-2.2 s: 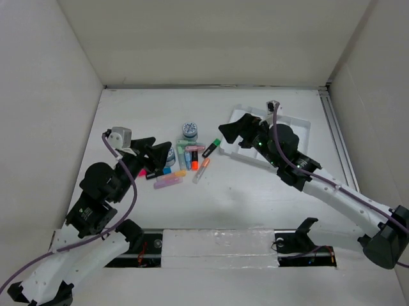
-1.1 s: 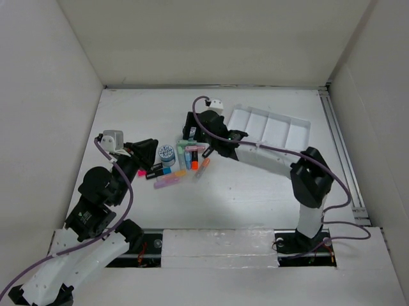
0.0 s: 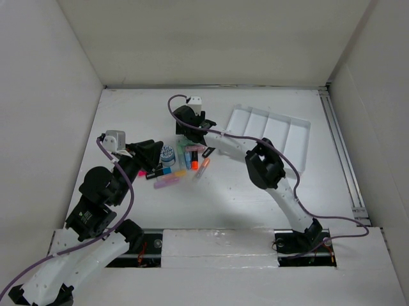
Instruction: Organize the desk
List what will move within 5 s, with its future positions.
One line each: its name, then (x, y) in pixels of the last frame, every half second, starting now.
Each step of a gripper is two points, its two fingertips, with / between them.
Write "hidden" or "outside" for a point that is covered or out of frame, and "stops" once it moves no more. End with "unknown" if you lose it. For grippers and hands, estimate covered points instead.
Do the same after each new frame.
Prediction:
blue patterned jar: hidden (212, 98) (235, 104) (239, 112) (241, 117) hidden (242, 115) (242, 115) hidden hidden (242, 115)
blue patterned jar: (167, 155) (167, 155) (167, 155) (167, 155) (167, 155) (167, 155) (167, 155) hidden hidden (215, 123) (232, 130)
robot's left gripper: (156, 139)/(161, 140) (156, 140)/(162, 141) (156, 140)/(162, 141) (157, 140)/(162, 141) (157, 140)/(162, 141) (143, 139)/(144, 139) (132, 140)/(142, 139) (135, 140)/(145, 139) stops
robot's right gripper: (182, 125)/(197, 126) (209, 90)/(223, 95) (235, 97)/(249, 103) (239, 103)/(252, 110) (237, 103)/(253, 112) (175, 135)/(193, 133) (158, 161)/(177, 155) (155, 151)/(170, 148) (166, 143)/(181, 142) (233, 113)/(245, 121) (236, 119)/(247, 127)

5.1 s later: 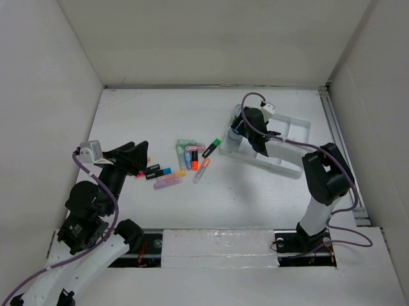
small green translucent cutter: (187, 142) (187, 142) (187, 142) (187, 142) (187, 142) (187, 142) hidden hidden (254, 110) (254, 121) (255, 131)
robot's right gripper: (236, 120)/(248, 127) (229, 121)/(231, 122) (181, 142)/(198, 138) (180, 146)/(196, 138) (179, 142)/(193, 135) (180, 144)/(193, 137) (184, 143)/(189, 140) (191, 136)/(194, 135) (245, 105)/(247, 107) (256, 114)/(265, 123) (216, 126)/(220, 127)

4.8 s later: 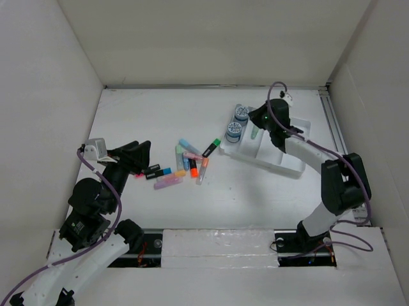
small pink translucent cutter: (193, 156) (193, 156) (193, 156) hidden hidden (212, 130) (262, 117) (250, 126) stops
robot's right gripper: (249, 113)/(249, 113) (191, 156)/(202, 153) (186, 154)/(198, 151) (192, 159)/(196, 157) (191, 153)/(195, 152) (211, 130)/(216, 131) (256, 123)/(259, 126) (249, 122)/(251, 124) (190, 148)/(193, 149) (185, 154)/(192, 154) (183, 157)/(190, 157)

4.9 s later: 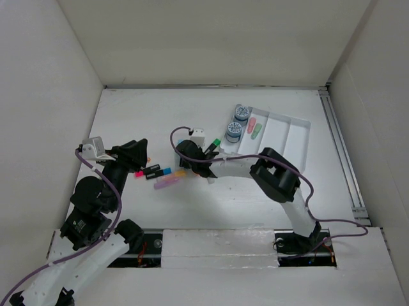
small blue translucent cutter: hidden hidden (200, 131) (258, 123) (256, 141) stops
robot's left gripper: (138, 139)/(145, 138) (138, 139)/(145, 138) (138, 139)/(145, 138) (139, 139)/(146, 138) (139, 139)/(147, 138) (117, 145)/(125, 140) (88, 152)/(92, 146) (97, 150)/(104, 144) (106, 147)/(113, 143) (109, 146)/(117, 142) (109, 146)/(117, 142)
robot's right gripper: (183, 157)/(189, 157) (186, 153)/(189, 153) (203, 127)/(205, 127) (262, 120)/(263, 121) (255, 124)/(256, 126) (184, 149)/(185, 149) (145, 159)/(155, 157) (150, 161)/(160, 158) (179, 160)/(182, 160) (204, 163)/(214, 165) (206, 169)/(211, 170)

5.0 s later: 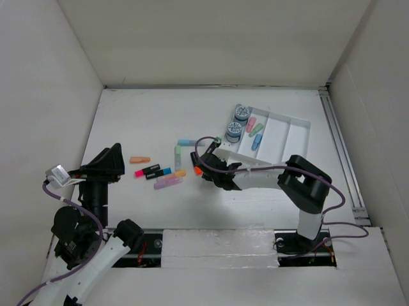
clear highlighter with orange cap: hidden (208, 169) (208, 169) hidden hidden (268, 136) (267, 146) stops
robot's right gripper: (206, 169)/(211, 170) (212, 163)/(213, 164) (206, 165)/(217, 168) (207, 170)/(215, 172) (216, 170)/(220, 171) (268, 133)/(271, 137) (272, 130)/(277, 137) (189, 171)/(197, 170) (164, 179)/(175, 174) (161, 183)/(174, 176) (162, 185)/(175, 178)

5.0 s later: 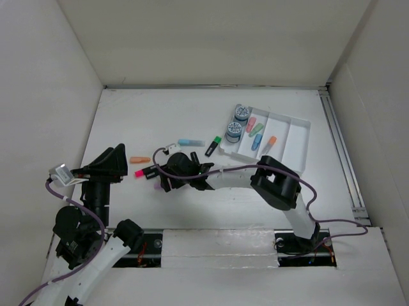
purple translucent highlighter: (168, 183) (168, 183) (165, 184) (152, 188) (146, 190) (144, 189) (144, 189) hidden hidden hidden (157, 193)
robot's right gripper: (162, 185)/(175, 178) (163, 190)/(177, 183) (168, 189)/(173, 187) (181, 185)/(181, 185) (165, 186)/(179, 180) (149, 187)/(163, 177) (146, 189)/(158, 179) (148, 194)/(162, 181) (142, 191)/(156, 177) (151, 191)/(157, 184) (165, 197)/(169, 193)

